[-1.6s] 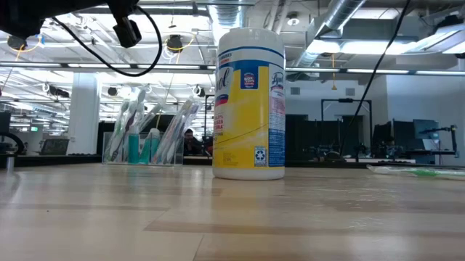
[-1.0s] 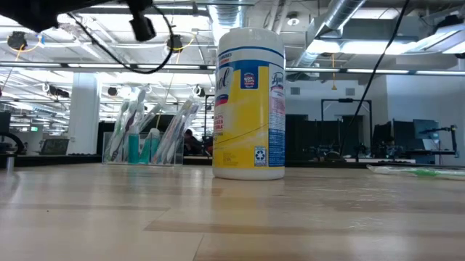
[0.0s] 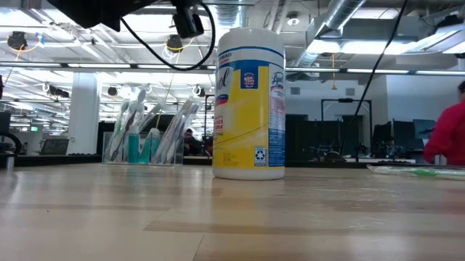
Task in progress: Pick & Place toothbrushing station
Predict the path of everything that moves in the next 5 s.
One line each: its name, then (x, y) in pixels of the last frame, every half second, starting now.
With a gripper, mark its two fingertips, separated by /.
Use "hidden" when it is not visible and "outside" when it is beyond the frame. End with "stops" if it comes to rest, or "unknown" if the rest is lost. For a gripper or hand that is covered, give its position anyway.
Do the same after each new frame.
blue toothbrush in clear wrapper: hidden hidden hidden hidden hidden (179, 15) (173, 45) (170, 69) (166, 84) (165, 90) (164, 96)
robot's left gripper: outside outside outside outside outside (196, 4)/(196, 2) (184, 40)/(184, 39) (180, 65)/(181, 65) (173, 77)/(174, 77) (170, 86)/(171, 86) (170, 90)/(171, 90)
robot's right gripper: outside outside outside outside outside (277, 5)/(272, 2) (280, 12)/(277, 10) (287, 18)/(285, 16) (294, 19)/(292, 18) (292, 19)/(291, 18) (290, 23)/(289, 21)

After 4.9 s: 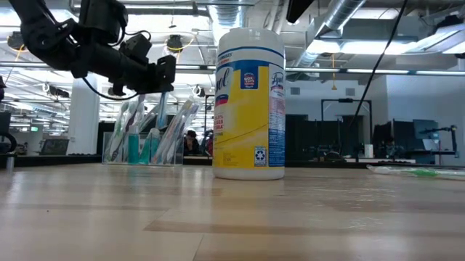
blue toothbrush in clear wrapper: (163, 94) (167, 101) (170, 108) (172, 115) (172, 121) (172, 127) (174, 131) stops
robot's left gripper: (171, 89)/(171, 88) (177, 95)/(178, 95) (179, 106)/(180, 106) (179, 108)/(180, 108) (179, 120)/(180, 120) (181, 121)/(183, 121) (180, 117)/(185, 117) (179, 116)/(188, 117) (181, 91)/(190, 89) (185, 66)/(193, 62) (191, 54)/(197, 48)
robot's right gripper: (291, 22)/(289, 20) (288, 25)/(286, 23) (287, 25)/(286, 23) (286, 25)/(285, 23) (286, 25)/(285, 23) (286, 25)/(285, 23) (284, 24)/(283, 22) (284, 25)/(283, 23) (284, 25)/(283, 23) (283, 34)/(283, 32) (283, 45)/(285, 44)

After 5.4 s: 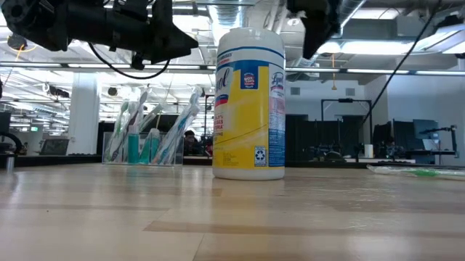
green toothbrush in clear wrapper: (421, 172) (421, 172) (421, 172) (421, 172) (421, 172) (421, 172) (421, 172) (419, 172) (415, 171) (407, 169) (391, 158)
robot's right gripper: (302, 56)/(305, 57) (335, 87)/(338, 88) (360, 120)/(363, 122) (382, 146)/(385, 147) (391, 160)/(394, 161) (390, 166)/(394, 166) (393, 172)/(399, 171) (394, 181)/(397, 180) (386, 173)/(386, 173) (375, 172)/(376, 172) (356, 159)/(356, 159)

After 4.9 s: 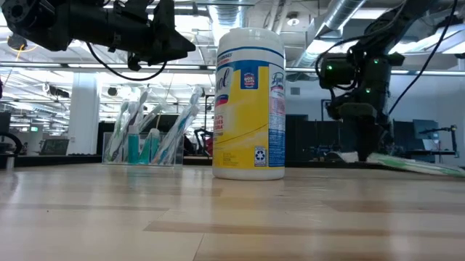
green toothbrush in clear wrapper: (399, 163) (361, 140) (323, 117) (286, 91) (264, 56) (245, 24) (241, 10) (240, 8) (240, 9) (237, 9) (234, 9)
robot's left gripper: (188, 54)/(194, 48) (188, 53)/(194, 47) (189, 52)/(196, 46) (193, 46)/(199, 38) (195, 35)/(200, 26) (200, 31)/(203, 20) (206, 10)/outside (228, 0)/outside outside outside (240, 0)/outside
robot's right gripper: (361, 163)/(362, 163) (325, 137)/(325, 137) (293, 108)/(293, 108) (266, 75)/(266, 75) (249, 36)/(249, 37) outside outside outside outside outside outside

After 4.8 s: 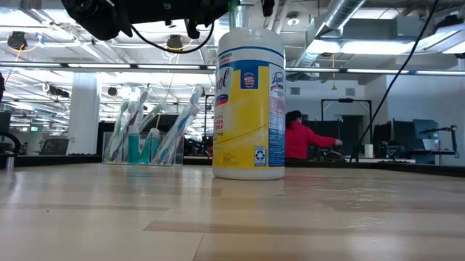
green toothbrush in clear wrapper: (235, 9) (234, 8) (233, 8) (224, 9) (206, 25) (193, 48) (186, 66) (179, 80) (176, 88) (173, 99) (174, 109)
robot's left gripper: (239, 1)/outside outside outside outside (216, 15)/(217, 15) (202, 44)/(203, 43) (194, 62)/(195, 61) (188, 74)/(189, 73) (185, 79)/(186, 79) (180, 93)/(181, 93) (182, 99)/(183, 99)
robot's right gripper: outside outside outside outside outside outside (234, 1)/(234, 4) (234, 4)/(235, 7) stops

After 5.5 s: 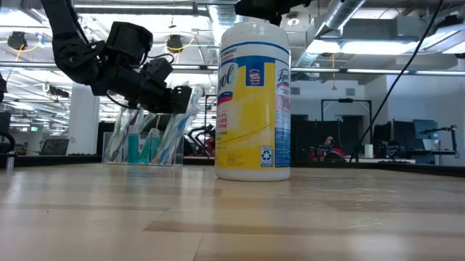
green toothbrush in clear wrapper: (174, 121) (172, 128) (172, 133) (175, 134) stops
robot's left gripper: (182, 110)/(183, 110) (181, 122)/(182, 122) (180, 123)/(183, 123) (179, 116)/(186, 116) (184, 92)/(192, 90) (192, 60)/(197, 55) (174, 43)/(177, 36) (151, 21)/(150, 12) (137, 20)/(135, 12) (131, 31)/(128, 23) (121, 59)/(117, 51)
robot's right gripper: (235, 6)/(235, 9) (235, 6)/(235, 9) (235, 6)/(235, 9) (235, 6)/(235, 9) (235, 6)/(235, 9) (234, 4)/(235, 6) outside outside (342, 1)/(342, 1) (373, 10)/(373, 10) (369, 50)/(369, 50)

